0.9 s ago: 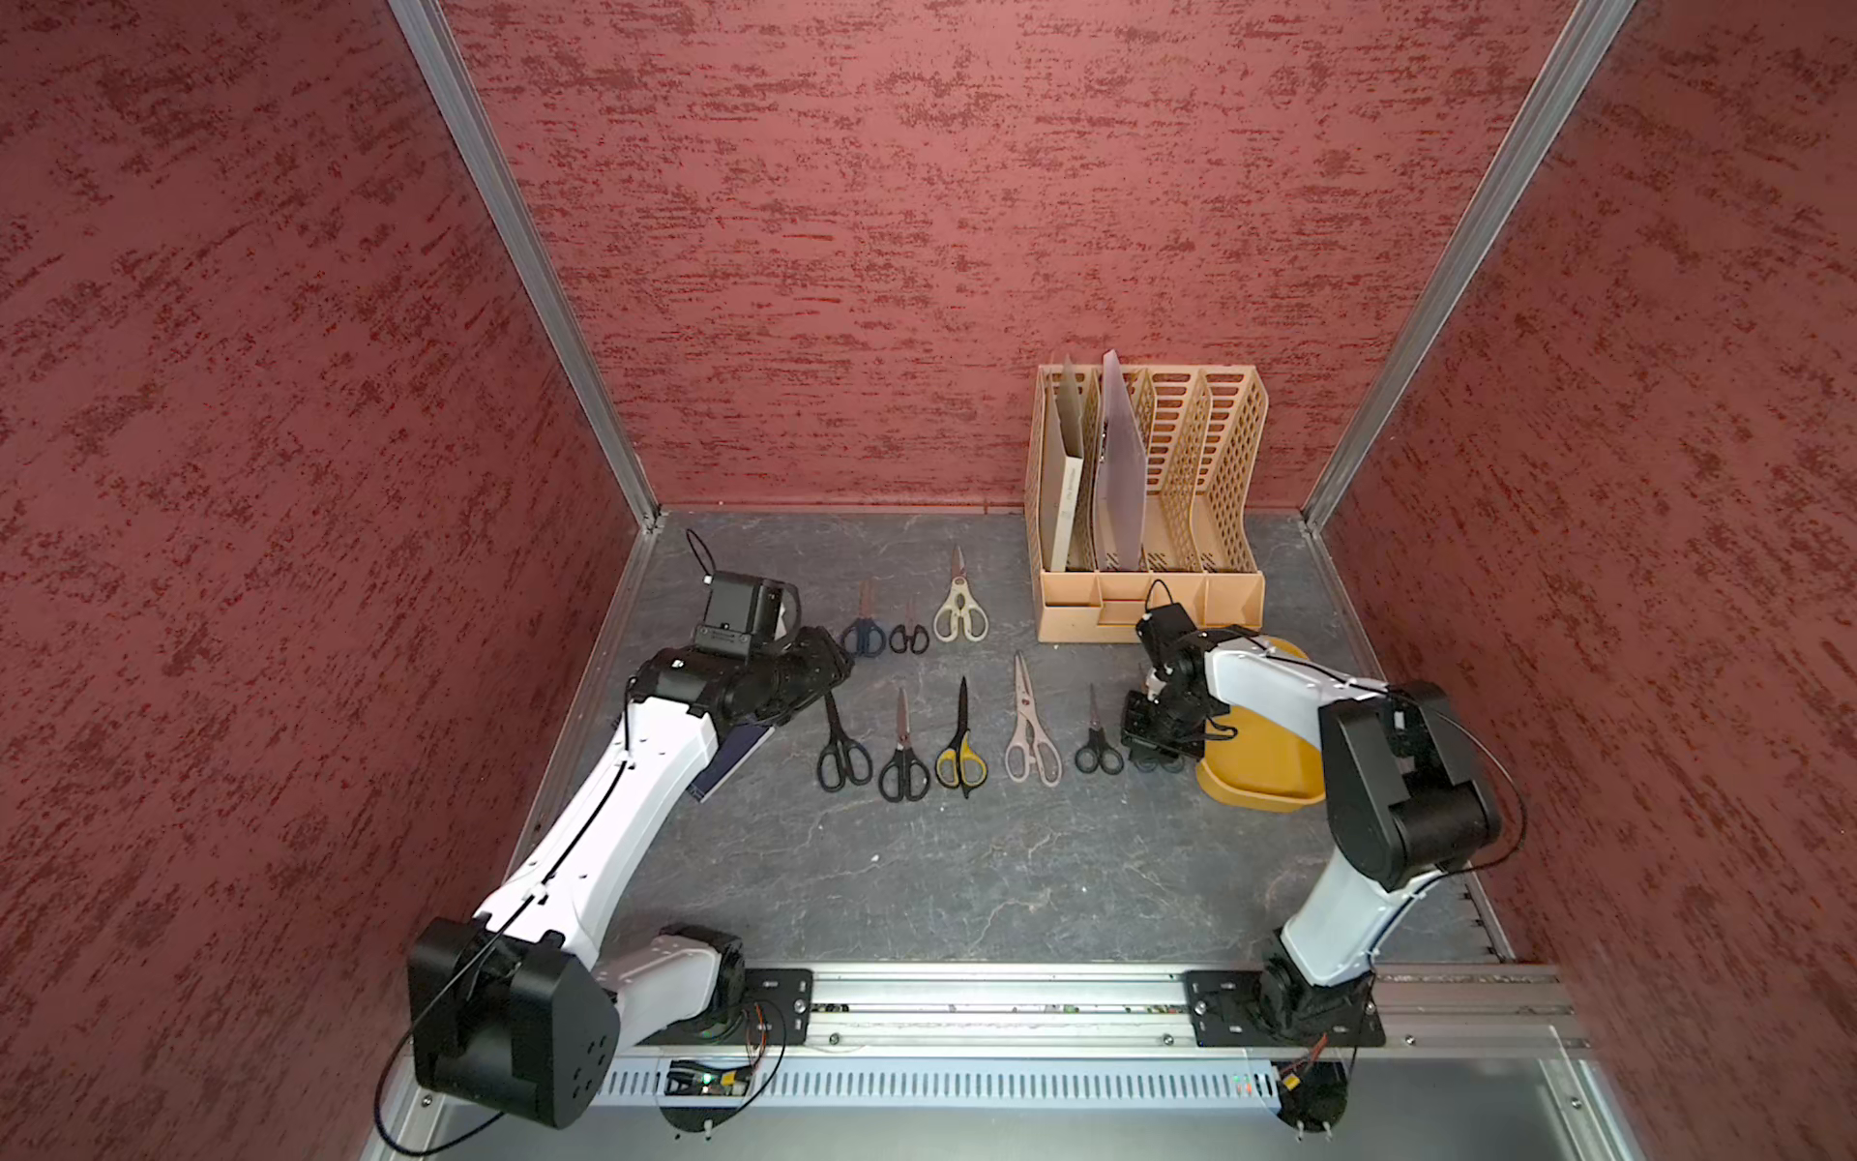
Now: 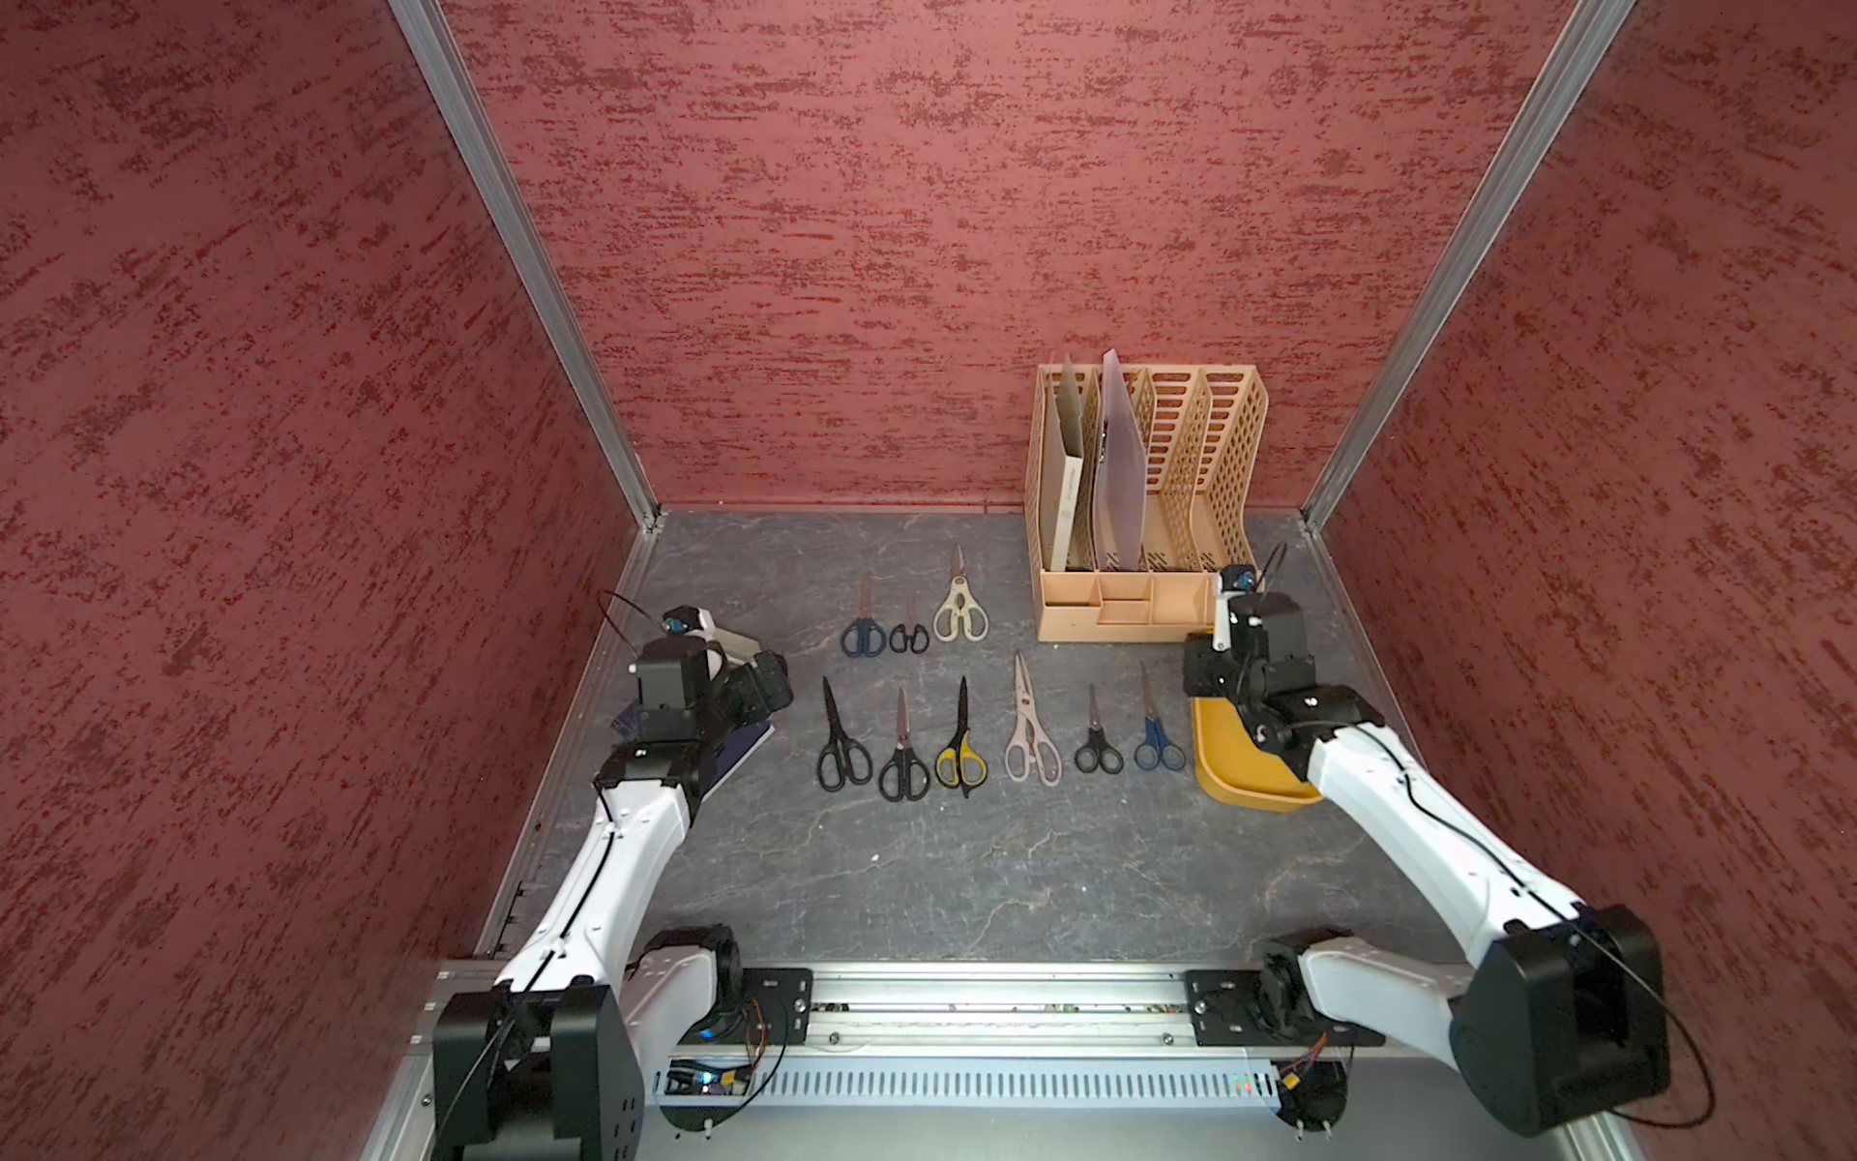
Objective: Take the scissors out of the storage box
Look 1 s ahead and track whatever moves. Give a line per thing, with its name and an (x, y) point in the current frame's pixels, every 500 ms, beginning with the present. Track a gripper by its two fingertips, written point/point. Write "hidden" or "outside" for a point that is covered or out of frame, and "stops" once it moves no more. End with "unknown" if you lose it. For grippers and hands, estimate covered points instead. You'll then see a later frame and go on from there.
robot's left gripper: (717, 686)/(783, 661) (714, 671)/(779, 661) (736, 645)/(801, 645)

